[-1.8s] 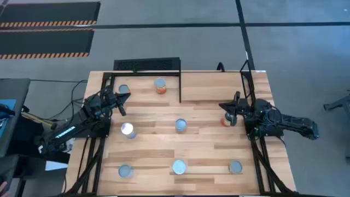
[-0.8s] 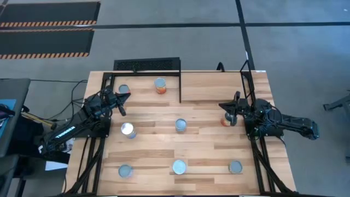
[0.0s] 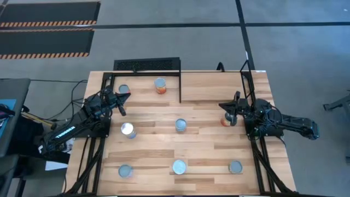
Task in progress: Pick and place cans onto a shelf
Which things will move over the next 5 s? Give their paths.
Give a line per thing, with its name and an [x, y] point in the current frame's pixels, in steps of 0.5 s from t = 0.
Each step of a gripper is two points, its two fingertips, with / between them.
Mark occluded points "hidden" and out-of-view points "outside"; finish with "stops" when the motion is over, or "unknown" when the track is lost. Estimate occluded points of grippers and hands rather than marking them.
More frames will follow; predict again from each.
orange-red labeled can: [160, 86] [160, 86] [160, 86] [160, 86] [160, 86] [160, 86] [160, 86] [160, 86] [160, 86] [160, 85] [159, 77]
robot's left gripper: [131, 94]/[131, 94] [131, 94]/[131, 94] [132, 94]/[132, 94] [138, 100]/[138, 100] [142, 95]/[142, 95] [151, 93]/[151, 93] [161, 92]/[161, 92] [160, 92]/[160, 92] [162, 85]/[163, 89] [161, 85]/[161, 87] [158, 78]/[158, 78]

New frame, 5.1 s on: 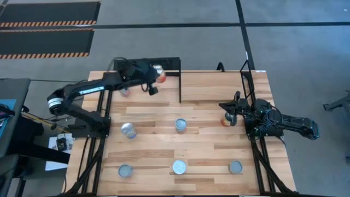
orange-red labeled can: [159, 74] [184, 69] [198, 75] stops
robot's left gripper: [160, 74]/[160, 74] [184, 68]/[184, 68] [200, 73]/[200, 73] [204, 75]/[204, 75] [203, 74]/[203, 74] [204, 75]/[204, 75] [205, 65]/[206, 68] [208, 67]/[208, 67] [202, 77]/[202, 77] [175, 90]/[175, 90] [162, 101]/[162, 101]

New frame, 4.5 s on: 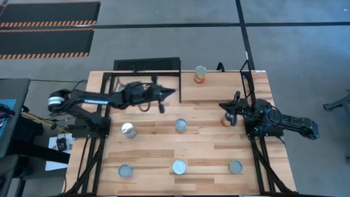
orange-red labeled can: [227, 119] [227, 119] [227, 119] [227, 119] [227, 119] [227, 119] [226, 119] [224, 120] [220, 117] [205, 101] [193, 89]
robot's left gripper: [175, 90]/[175, 90] [162, 101]/[162, 101] [153, 104]/[153, 104] [146, 107]/[146, 107] [146, 110]/[146, 110] [146, 110]/[146, 110] [146, 109]/[146, 109] [146, 109]/[146, 109] [146, 108]/[146, 108] stops
robot's right gripper: [219, 105]/[219, 104] [219, 104]/[219, 102] [219, 103]/[220, 102] [219, 105]/[219, 105] [220, 106]/[220, 106] [219, 112]/[219, 112] [225, 121]/[227, 117] [226, 120]/[228, 117] [221, 117]/[221, 117] [198, 95]/[198, 95] [194, 90]/[194, 90]

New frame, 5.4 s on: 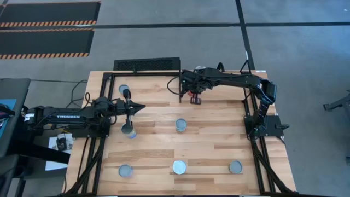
orange-red labeled can: [200, 75] [200, 75] [200, 75] [200, 75] [199, 75] [194, 75] stops
robot's right gripper: [193, 90]/[193, 90] [193, 90]/[193, 87] [197, 80]/[197, 80] [211, 76]/[211, 76] [206, 75]/[206, 75] [200, 75]/[200, 75] [199, 75]/[199, 75] [201, 86]/[201, 86] [198, 84]/[198, 84] [196, 99]/[196, 99] [193, 131]/[193, 131]

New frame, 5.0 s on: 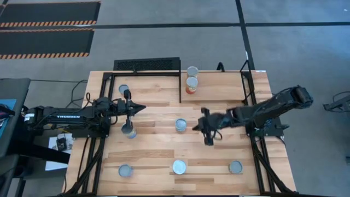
pale blue labeled can: [179, 167] [179, 167] [179, 167] [179, 165] [185, 152] [199, 119] [208, 93] [206, 86] [204, 79] [204, 76] [204, 76]
robot's right gripper: [193, 131]/[193, 131] [189, 160]/[187, 157] [185, 177]/[182, 171] [184, 171]/[183, 169] [185, 163]/[185, 163] [199, 122]/[199, 122] [206, 86]/[206, 86] [203, 77]/[203, 77] stops

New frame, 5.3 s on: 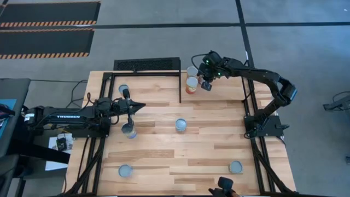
pale blue labeled can: [129, 130] [129, 130] [129, 130] [129, 130] [129, 130] [129, 130] [134, 133] [142, 137] [167, 140] [178, 138] [180, 137]
robot's left gripper: [146, 105]/[146, 105] [146, 105]/[146, 105] [147, 109]/[147, 109] [148, 116]/[148, 116] [142, 120]/[142, 120] [132, 130]/[132, 135] [128, 130]/[129, 135] [133, 134]/[133, 134] [165, 141]/[165, 141] [178, 140]/[178, 140] [182, 141]/[181, 143]
robot's right gripper: [202, 77]/[203, 75] [203, 74]/[204, 72] [202, 87]/[202, 87] [198, 103]/[198, 102] [199, 111]/[199, 111] stops

